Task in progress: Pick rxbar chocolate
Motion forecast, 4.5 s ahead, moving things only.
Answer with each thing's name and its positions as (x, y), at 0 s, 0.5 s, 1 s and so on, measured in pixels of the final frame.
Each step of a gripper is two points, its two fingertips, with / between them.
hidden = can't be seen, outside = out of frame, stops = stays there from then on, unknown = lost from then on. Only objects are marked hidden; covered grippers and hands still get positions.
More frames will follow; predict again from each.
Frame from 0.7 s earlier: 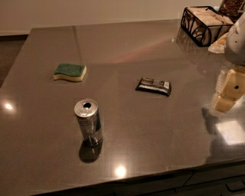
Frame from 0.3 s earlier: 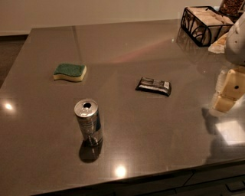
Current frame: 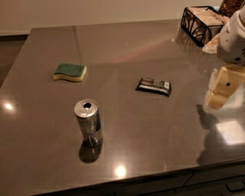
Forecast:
black chocolate RXBAR: (154, 87) (154, 87) (154, 87) (154, 87) (154, 87) (154, 87) (154, 87) (152, 86) (150, 80) (147, 72)
robot gripper: (210, 111)/(211, 89) (191, 104)/(192, 84) (175, 102)/(177, 82) (163, 101)/(167, 81) (158, 100)/(161, 80) (152, 99)/(156, 79) (150, 96)/(153, 81) (149, 91)/(151, 81) (147, 85)/(149, 75) (144, 78)/(147, 67)

